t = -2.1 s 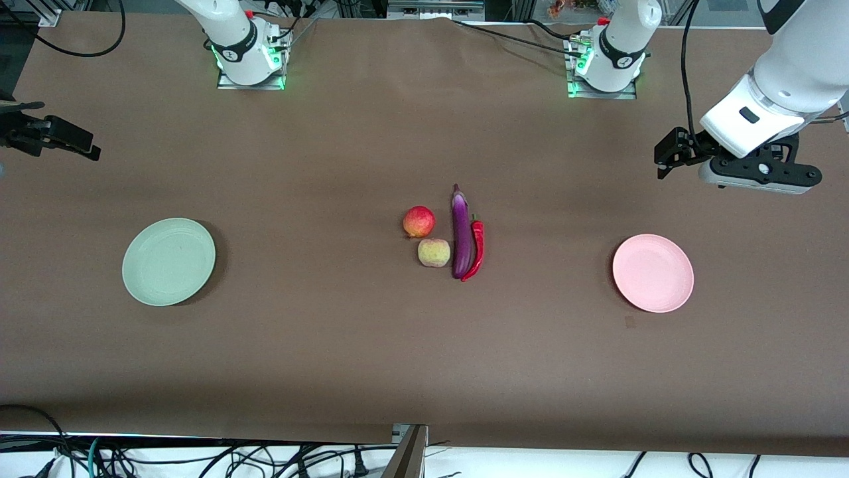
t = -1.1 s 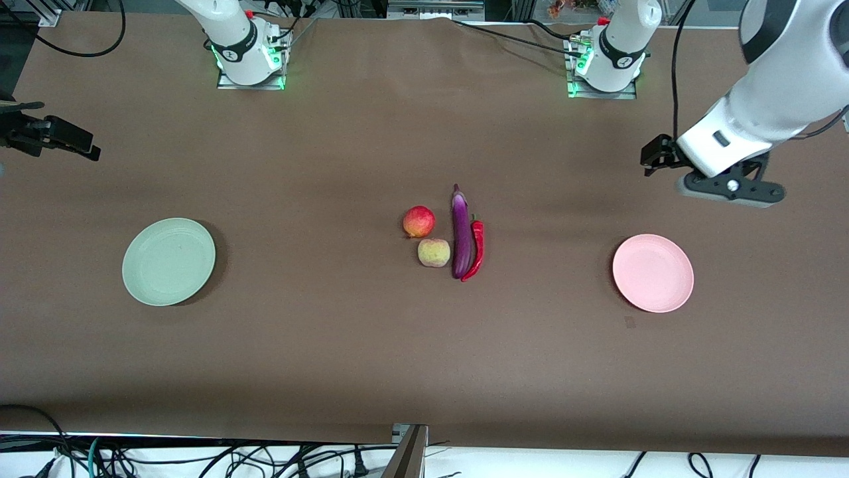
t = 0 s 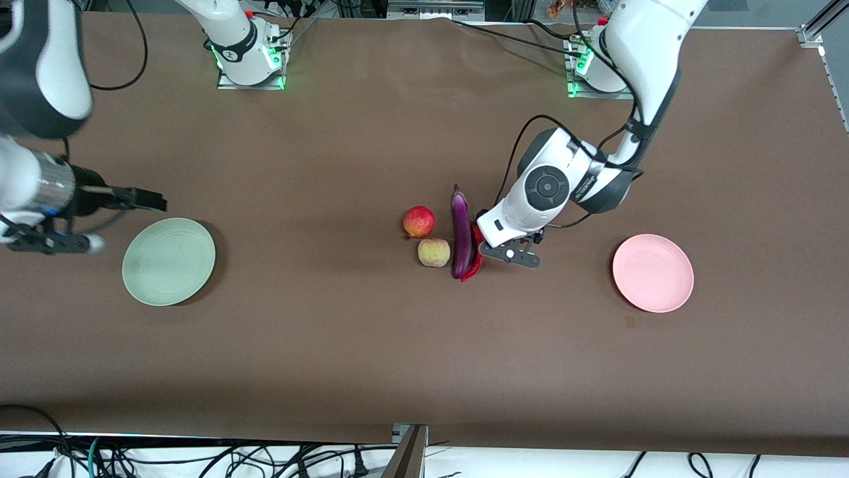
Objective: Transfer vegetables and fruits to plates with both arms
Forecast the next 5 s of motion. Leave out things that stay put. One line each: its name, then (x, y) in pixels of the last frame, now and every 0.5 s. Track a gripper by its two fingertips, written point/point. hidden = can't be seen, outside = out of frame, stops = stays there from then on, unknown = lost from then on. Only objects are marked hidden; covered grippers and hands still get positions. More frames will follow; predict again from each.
red pomegranate: (419, 222) (419, 222) (419, 222) (419, 222) (419, 222) (419, 223) (418, 225) (410, 231) (316, 244) (253, 251) (198, 258)
red chili pepper: (476, 250) (477, 251) (478, 253) (493, 256) (544, 266) (621, 278) (658, 275) stops
robot's left gripper: (485, 228)/(519, 238) (470, 233)/(503, 242) (472, 236)/(504, 246) (489, 241)/(501, 245) (563, 247)/(570, 252) (663, 265)/(669, 272) (667, 261)/(675, 273) (658, 251)/(680, 284) (589, 227)/(619, 254) (490, 209)/(526, 221) (437, 206)/(470, 212)
robot's right gripper: (120, 206)/(165, 207) (206, 235)/(248, 237) (298, 239)/(336, 245) (359, 231)/(394, 241) (387, 222)/(419, 234) (398, 216)/(430, 226) (403, 215)/(435, 225) (400, 222)/(427, 231) (305, 235)/(338, 240) (160, 247)/(193, 249) (138, 255)/(169, 257)

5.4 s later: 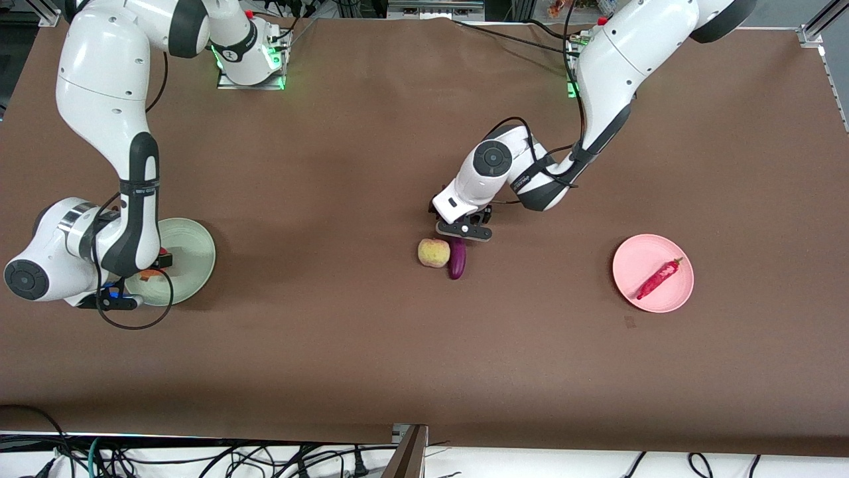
red pomegranate: (155, 263) (173, 252) hidden (179, 251) stops
purple eggplant: (454, 234) (465, 236) (515, 231) (621, 260) (659, 255) (660, 257) (667, 266) stops
robot's left gripper: (438, 215)/(469, 221) (461, 222)/(474, 224) (510, 211)/(523, 213) (626, 234)/(639, 243) (675, 231)/(686, 241) (669, 233)/(683, 248) (684, 235)/(714, 263) (697, 223)/(740, 245) (718, 206)/(774, 217) (704, 189)/(756, 190) (697, 183)/(749, 186)
robot's right gripper: (136, 256)/(167, 258) (147, 259)/(185, 258) (229, 250)/(266, 255) (310, 244)/(344, 257) (389, 238)/(421, 254) (409, 243)/(440, 256) (413, 246)/(444, 258) (418, 244)/(449, 256) (418, 247)/(450, 259) (422, 248)/(454, 259) (429, 250)/(456, 259)

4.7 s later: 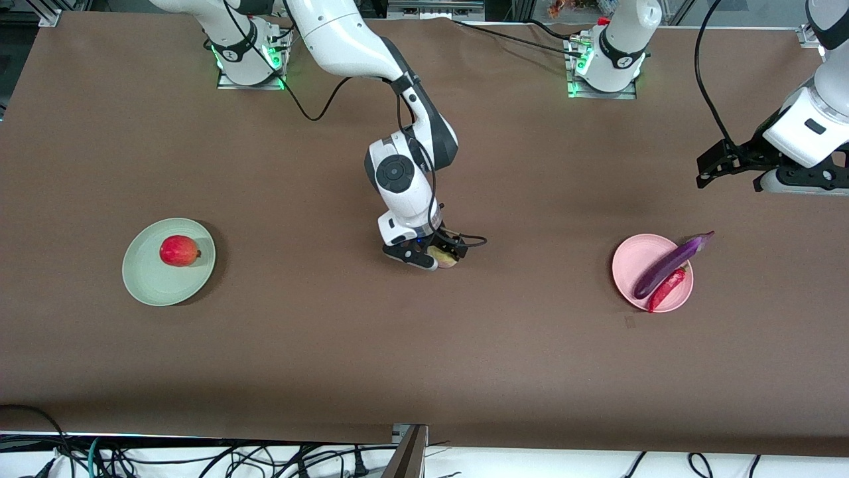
red pomegranate: (179, 251) (179, 251) hidden hidden hidden hidden hidden hidden hidden (165, 240) (165, 240)
yellow-green peach: (444, 254) (444, 254) (377, 256) (297, 258) (233, 260) hidden hidden (184, 266) (186, 267) (175, 278) (169, 285)
robot's right gripper: (425, 248)/(457, 258) (429, 250)/(456, 259) (407, 249)/(436, 257) (308, 251)/(342, 254) (192, 258)/(225, 257) (166, 254)/(199, 252) (146, 260)/(178, 255) (159, 262)/(191, 257) (170, 268)/(201, 262) (153, 268)/(190, 261) (162, 265)/(200, 261)

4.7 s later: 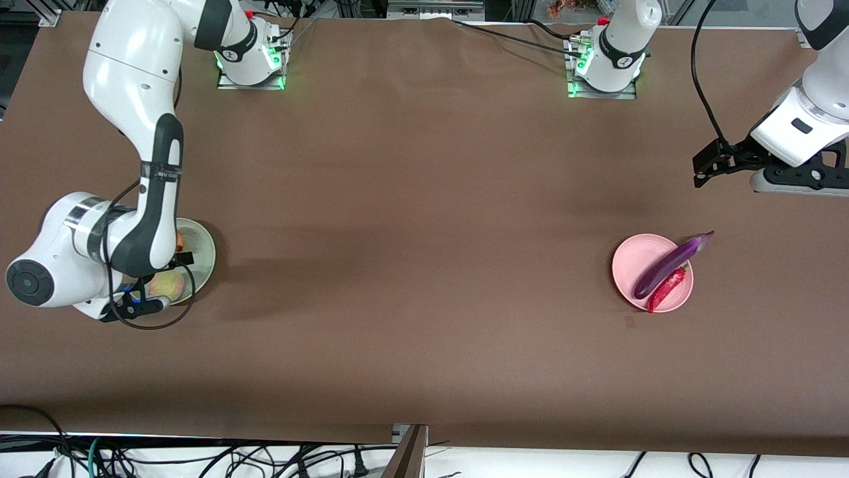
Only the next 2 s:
robot's right gripper: (151, 266)/(189, 259) (167, 261)/(205, 259) (140, 217)/(185, 221) (73, 148)/(126, 152) (64, 120)/(118, 125)

